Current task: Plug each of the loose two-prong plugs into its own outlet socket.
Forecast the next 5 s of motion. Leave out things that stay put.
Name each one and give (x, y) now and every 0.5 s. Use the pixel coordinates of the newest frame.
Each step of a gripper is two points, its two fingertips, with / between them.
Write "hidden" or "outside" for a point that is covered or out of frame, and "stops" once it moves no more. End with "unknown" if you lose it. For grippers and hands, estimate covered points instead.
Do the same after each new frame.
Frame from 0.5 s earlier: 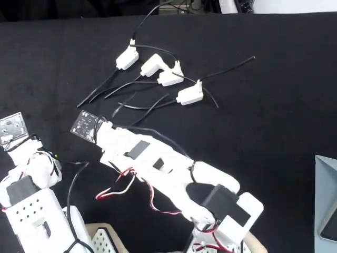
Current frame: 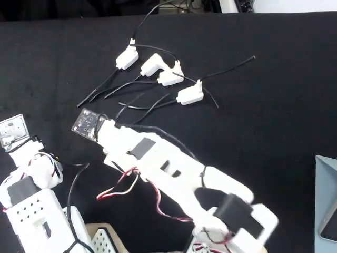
white plug with black cables: (115, 145) (115, 145) (115, 145) (115, 145) (113, 132) (106, 119) (104, 116) stops
left gripper: (52, 157)/(41, 158) (70, 159)/(58, 158) (89, 160)/(76, 159) (107, 162)/(93, 159) (113, 139)/(101, 136) (108, 124)/(97, 120) (104, 123)/(90, 120) (100, 132)/(87, 130) (96, 143)/(85, 141) (93, 147)/(83, 145) (89, 138)/(78, 138)
right gripper: (114, 150)/(121, 139) (129, 145)/(137, 136) (145, 140)/(153, 132) (161, 135)/(170, 129) (161, 136)/(170, 129) (162, 136)/(170, 130) (162, 136)/(171, 130) (169, 138)/(179, 133) (178, 140)/(189, 138) (182, 143)/(193, 142) (186, 151)/(196, 150)

